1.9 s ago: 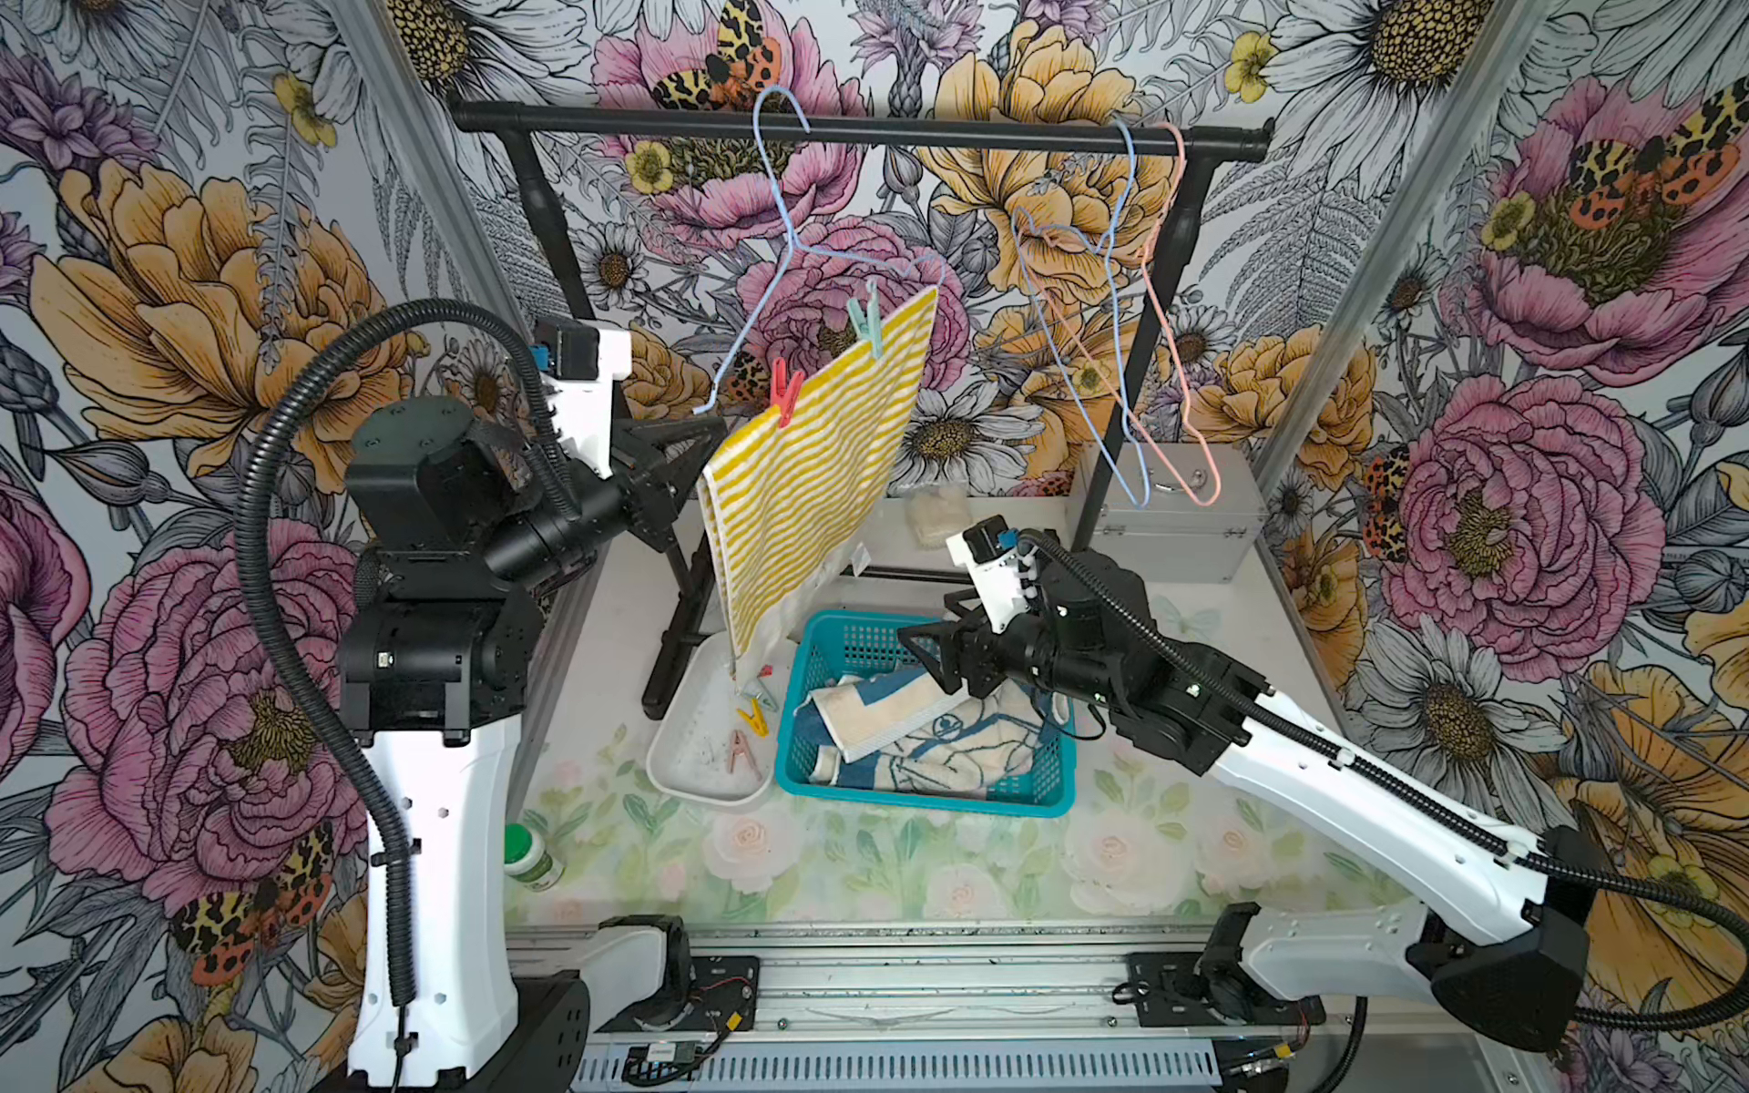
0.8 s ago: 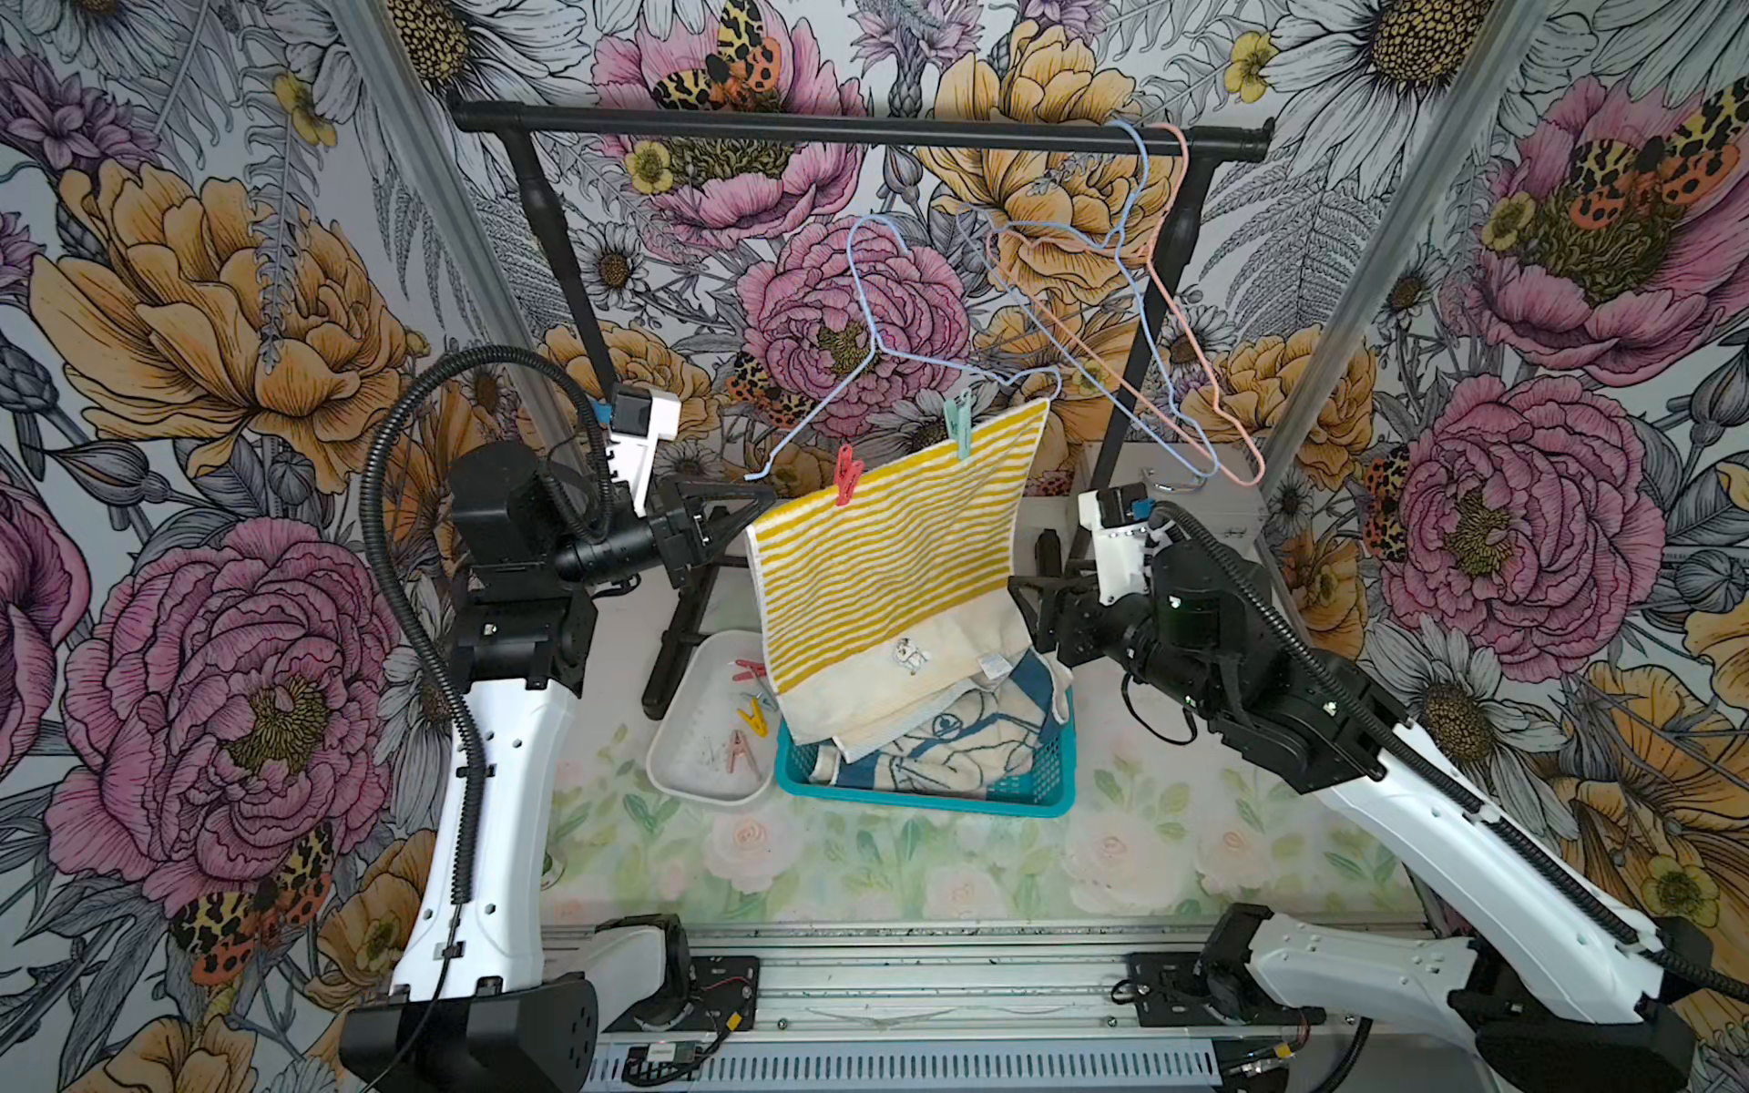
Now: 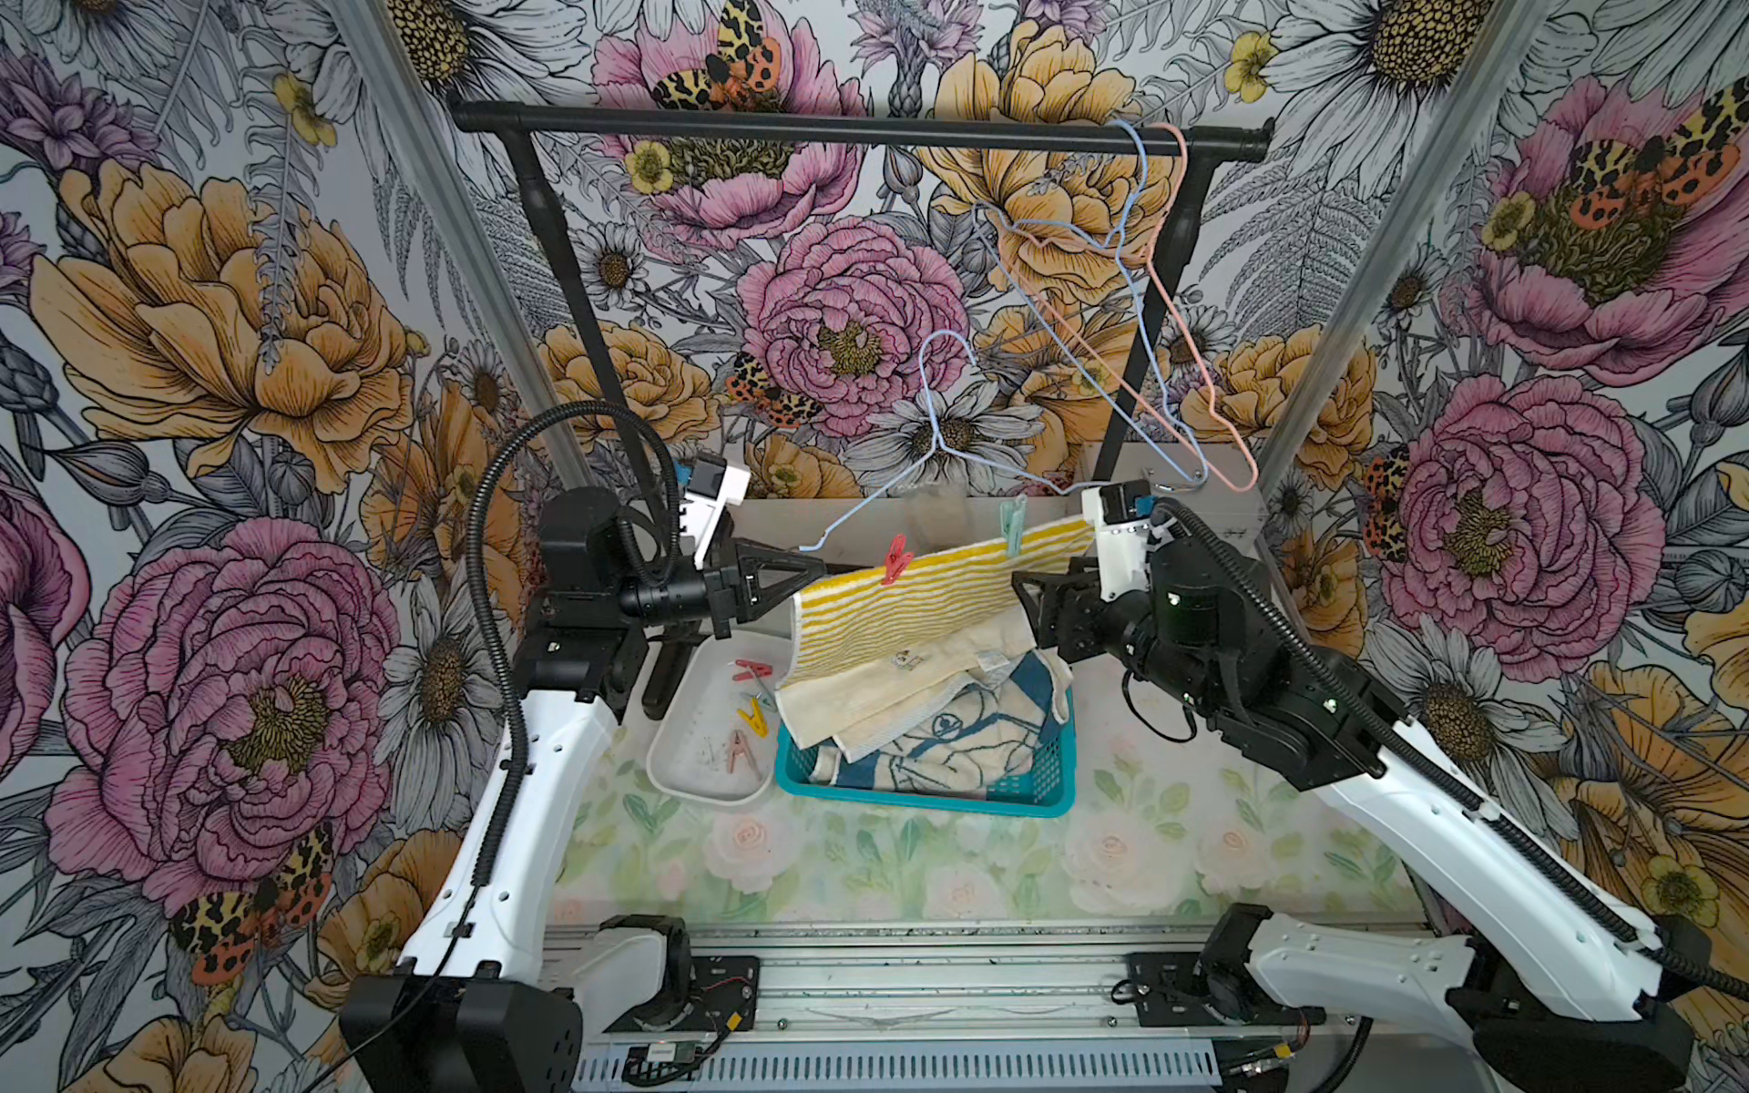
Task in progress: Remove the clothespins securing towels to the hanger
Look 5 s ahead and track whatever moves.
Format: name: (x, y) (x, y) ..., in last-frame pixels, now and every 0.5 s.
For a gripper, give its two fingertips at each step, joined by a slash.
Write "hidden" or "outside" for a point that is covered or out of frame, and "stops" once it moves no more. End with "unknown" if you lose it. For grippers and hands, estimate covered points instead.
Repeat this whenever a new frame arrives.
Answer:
light blue wire hanger: (951, 462) (967, 536) (970, 563) (970, 569) (970, 574) (969, 574) (964, 578) (962, 602) (962, 629) stops
yellow striped towel: (924, 618) (924, 667) (929, 678) (931, 676) (932, 675) (932, 675) (932, 679) (932, 686) stops
red clothespin: (896, 560) (915, 618) (918, 637) (918, 641) (918, 645) (913, 647) (900, 646) (890, 656) (888, 678) stops
mint green clothespin: (1011, 527) (1019, 593) (1017, 607) (1015, 611) (1013, 615) (1010, 619) (1007, 630) (1011, 655) (1008, 684) stops
robot's left gripper: (823, 567)/(823, 568) (846, 620)/(846, 620) (853, 642)/(853, 642) (854, 645)/(854, 645) (856, 654)/(857, 654) (855, 659)/(855, 659) (836, 640)/(866, 670) (819, 582)/(858, 625) (832, 590)/(860, 621) (864, 620)/(894, 651) (868, 628)/(887, 648)
robot's right gripper: (1015, 577)/(1069, 565) (1010, 579)/(1063, 568) (958, 571)/(1009, 558) (933, 541)/(984, 531) (930, 515)/(978, 510) (940, 501)/(944, 501) (941, 500)/(943, 500) (944, 528)/(946, 527) (944, 559)/(946, 558) stops

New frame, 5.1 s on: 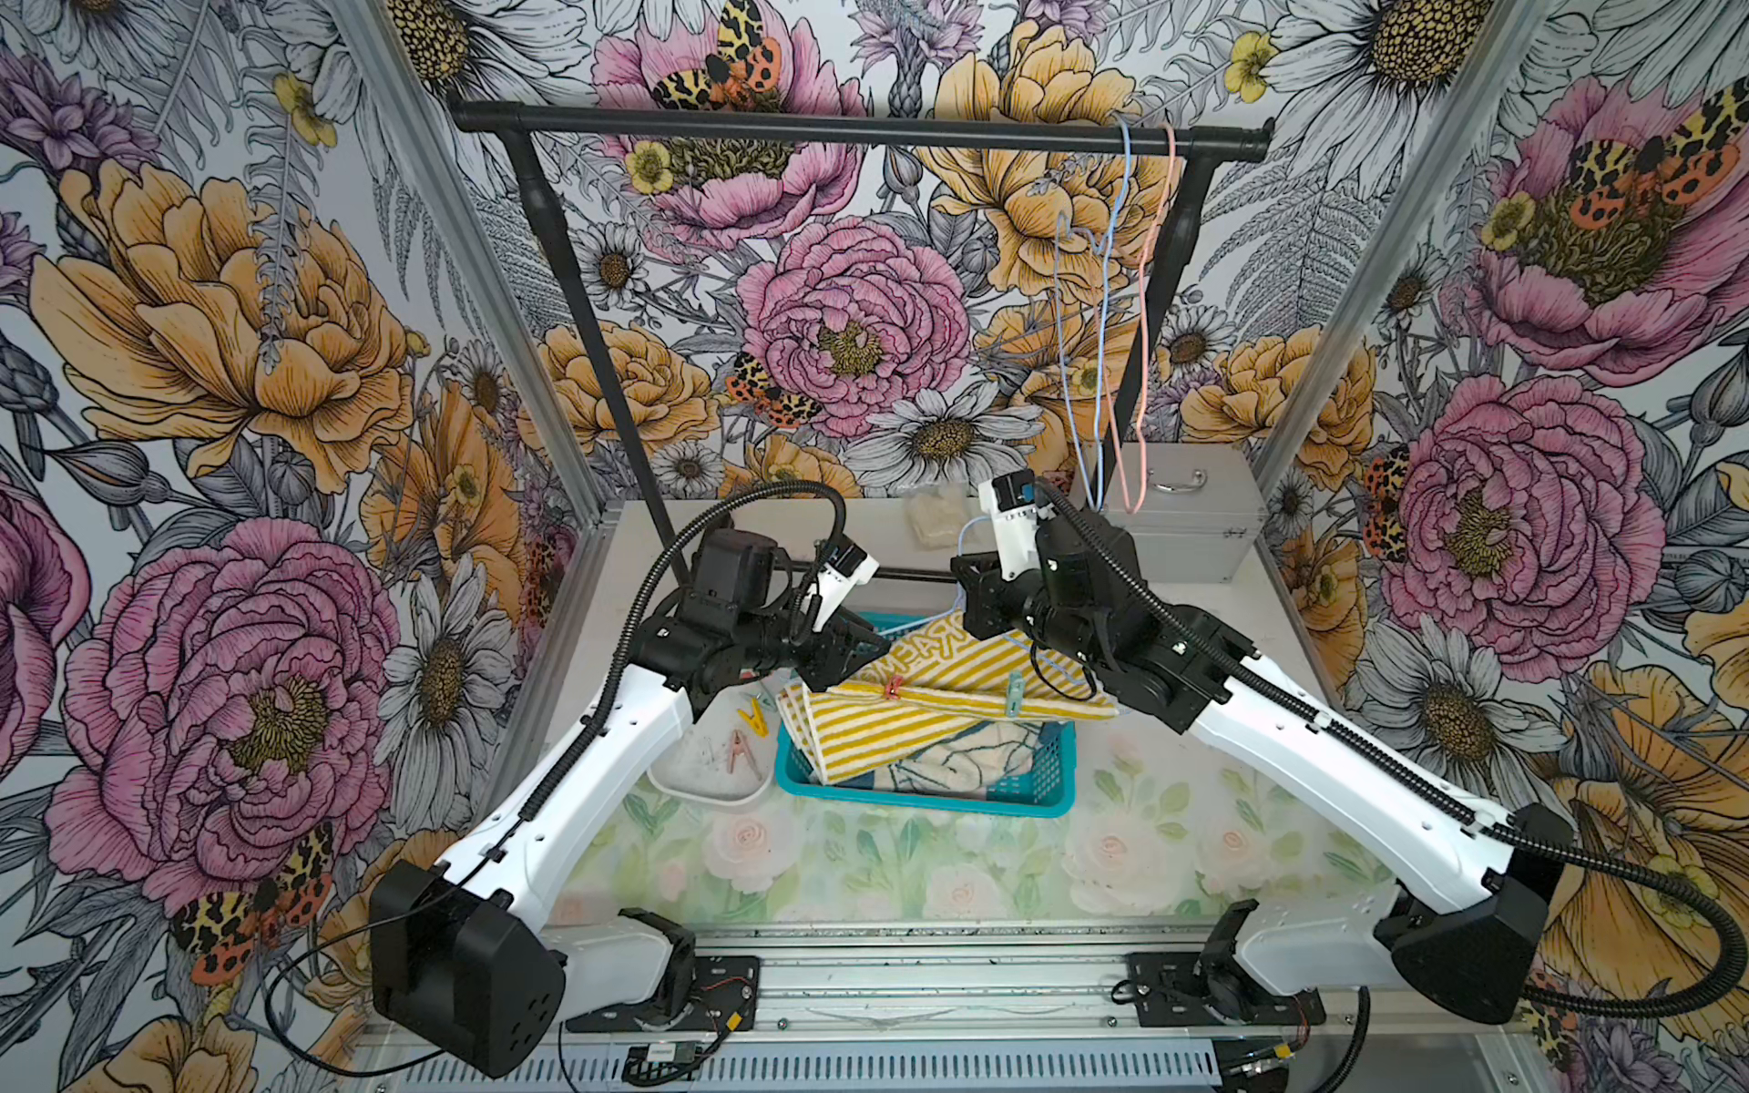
light blue wire hanger: (967, 634) (967, 628) (962, 604) (948, 593) (961, 618) (973, 642) (973, 631) (954, 530) (969, 602) (978, 645) (978, 645)
yellow striped towel: (935, 697) (932, 694) (926, 691) (921, 689) (925, 694) (929, 700) (932, 697) (929, 659) stops
red clothespin: (891, 686) (899, 689) (896, 678) (877, 659) (895, 686) (913, 713) (910, 702) (885, 612) (904, 682) (919, 724) (921, 724)
mint green clothespin: (1014, 694) (1017, 680) (1003, 656) (995, 615) (1003, 645) (1011, 675) (1003, 664) (987, 579) (1005, 649) (1018, 691) (1019, 691)
robot's left gripper: (873, 631)/(888, 648) (878, 639)/(883, 646) (878, 639)/(879, 642) (859, 631)/(861, 633) (880, 644)/(881, 645) (902, 693)/(903, 695) (899, 681)/(901, 683) (874, 585)/(876, 586) (894, 625)/(896, 627) (911, 684)/(912, 686) (911, 684)/(912, 685)
robot's right gripper: (953, 563)/(955, 563) (955, 560)/(957, 559) (956, 556)/(958, 555) (976, 572)/(1018, 562) (1003, 608)/(1043, 599) (960, 690)/(998, 668) (933, 737)/(967, 706) (948, 703)/(988, 673) (960, 687)/(1001, 659) (957, 711)/(996, 683) (941, 734)/(982, 713)

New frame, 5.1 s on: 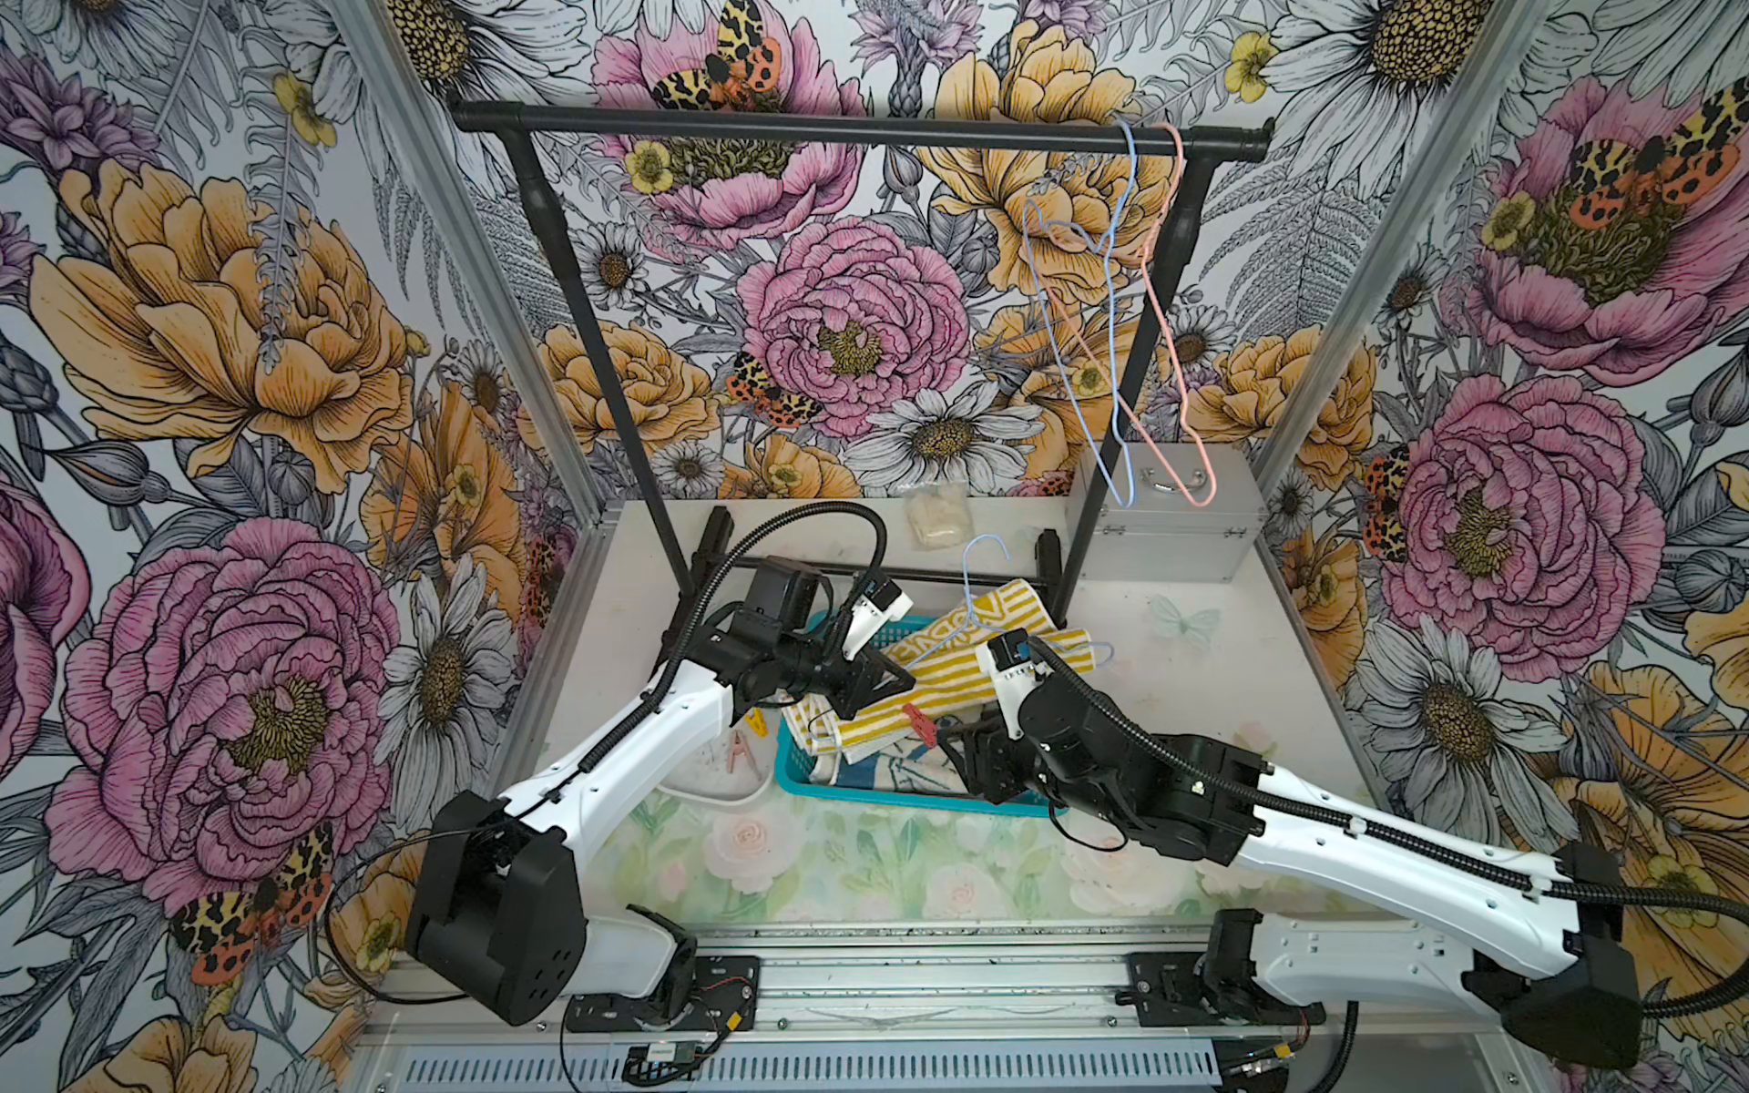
red clothespin: (921, 724) (924, 721) (926, 724) (915, 716) (914, 716) (913, 716) (913, 716) (913, 716) (919, 715) (937, 713) (976, 730)
robot's right gripper: (939, 736)/(980, 720) (946, 728)/(983, 743) (952, 706)/(972, 741) (923, 710)/(935, 742) (915, 715)/(921, 743) (921, 722)/(929, 753) (927, 711)/(933, 741) (918, 711)/(923, 735) (918, 712)/(920, 722) (943, 714)/(947, 724) (972, 724)/(978, 733)

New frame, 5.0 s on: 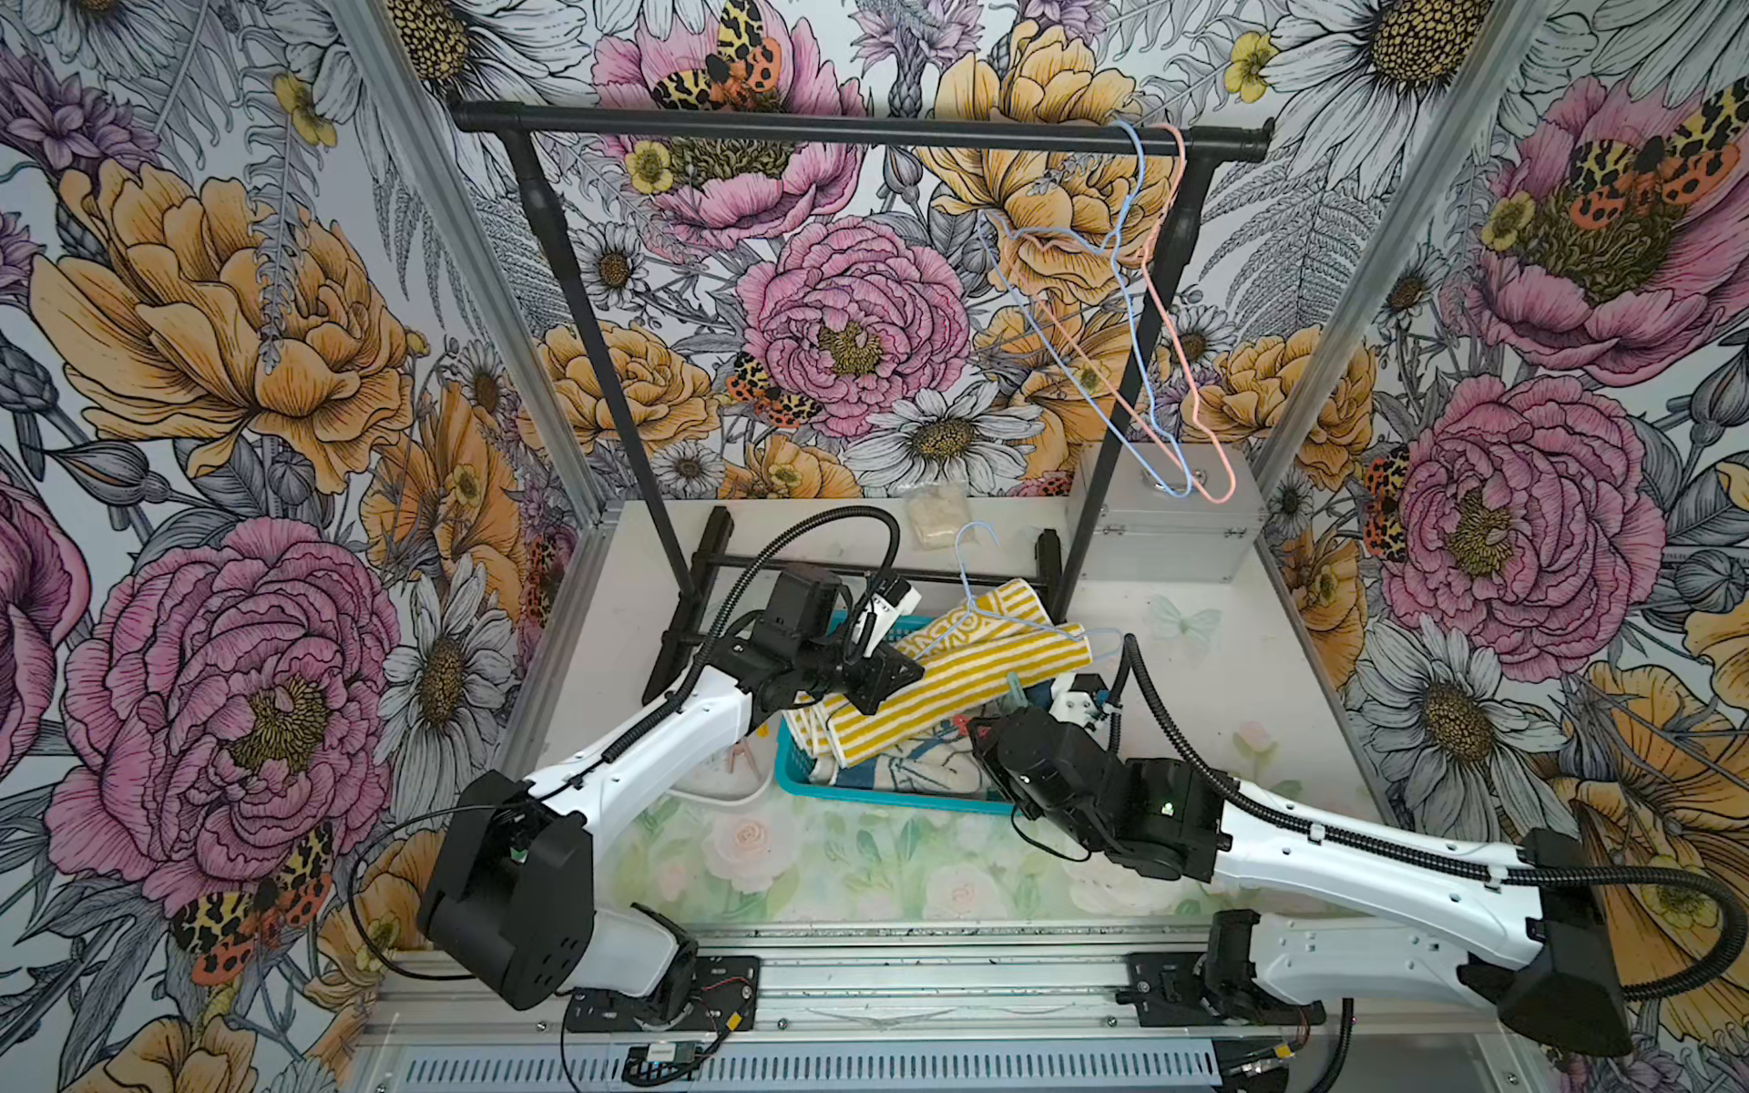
red clothespin: (976, 730) (924, 689) (861, 707) (798, 725) (735, 743) stops
robot's left gripper: (919, 672)/(920, 673) (848, 646)/(895, 664) (672, 673)/(728, 642) (643, 723)/(693, 674) (640, 722)/(690, 670) (638, 722)/(688, 669) (629, 683)/(686, 638) (775, 635)/(839, 629) (873, 631)/(924, 636) (891, 629)/(940, 635) (893, 627)/(942, 634)
robot's right gripper: (972, 724)/(978, 733) (920, 676)/(930, 681) (798, 648)/(810, 649) (749, 687)/(760, 684) (748, 707)/(759, 704) (733, 696)/(766, 686) (759, 593)/(796, 590) (936, 621)/(971, 627) (1033, 695)/(1064, 710) (1012, 736)/(1043, 759) (1017, 701)/(1033, 735)

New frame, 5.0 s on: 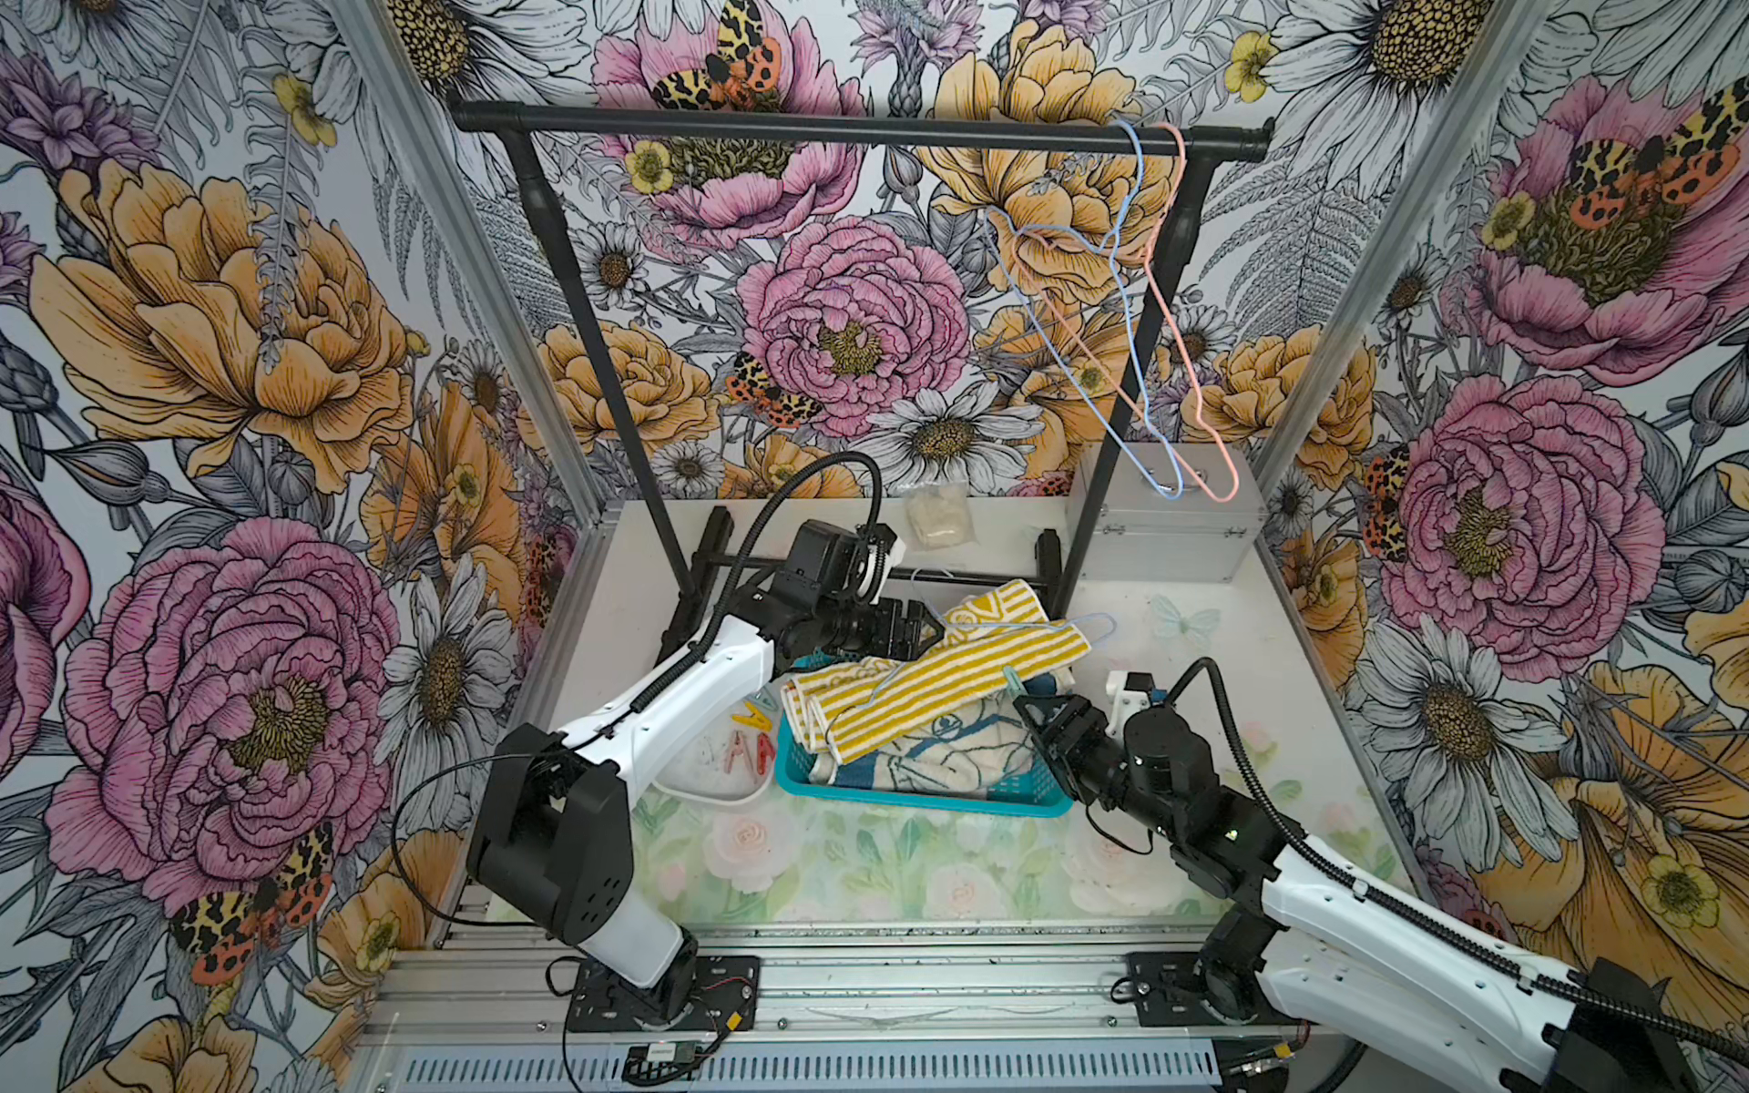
robot's right gripper: (1017, 701)/(1033, 735) (1031, 699)/(1044, 737) (1021, 690)/(1032, 730) (1014, 683)/(1022, 723) (1021, 680)/(1025, 715) (1024, 686)/(1028, 716) (1021, 693)/(1026, 719) (1018, 683)/(1022, 704) stops

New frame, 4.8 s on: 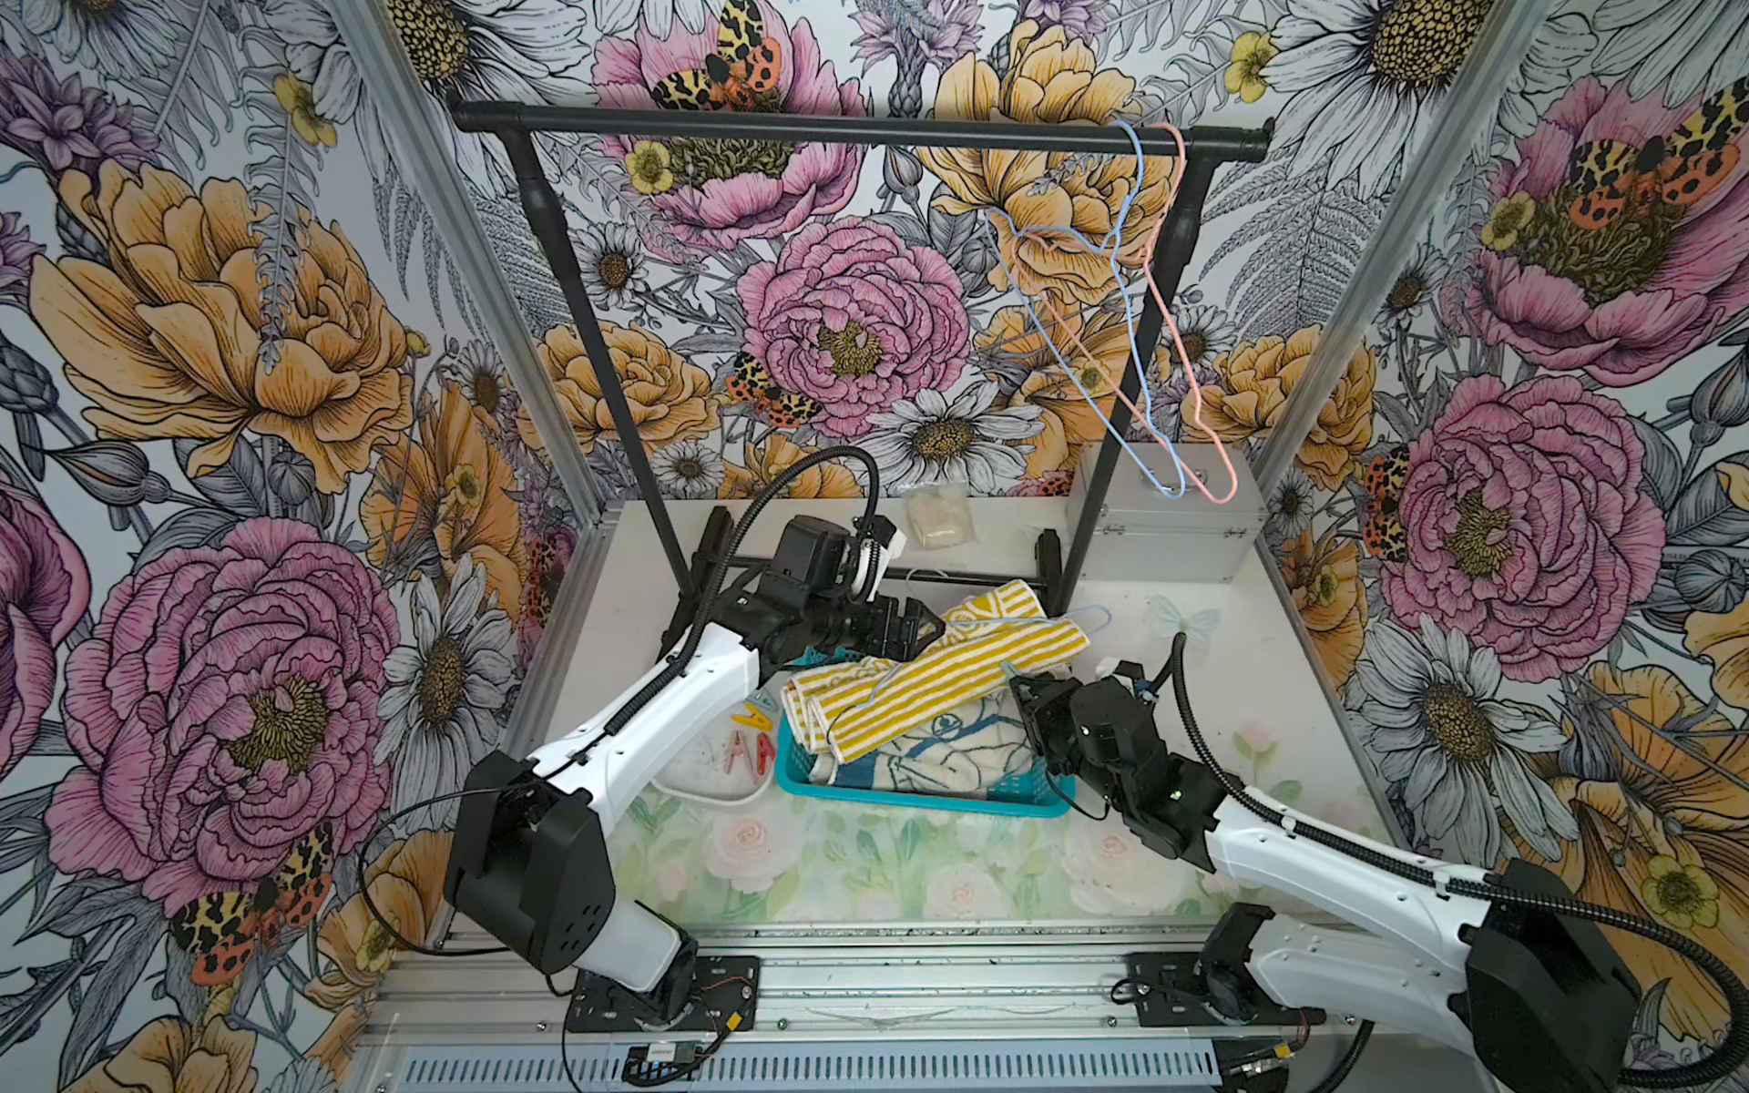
mint green clothespin: (1011, 675) (1030, 678) (925, 635) (815, 625) (755, 661) (731, 691) (739, 709) (741, 725) stops
robot's left gripper: (892, 616)/(942, 629) (867, 599)/(917, 609) (811, 595)/(864, 595) (683, 652)/(739, 624) (651, 702)/(704, 662) (637, 709)/(693, 665) (634, 710)/(691, 664) (634, 705)/(691, 660) (659, 643)/(721, 610) (819, 616)/(876, 607) (896, 618)/(943, 599)
robot's right gripper: (1014, 681)/(1018, 693) (1034, 685)/(1038, 695) (997, 653)/(1004, 662) (812, 625)/(823, 628) (747, 657)/(758, 659) (732, 688)/(743, 690) (743, 701)/(756, 702) (735, 697)/(767, 701) (804, 586)/(836, 595) (961, 634)/(989, 644) (1038, 661)/(1063, 672)

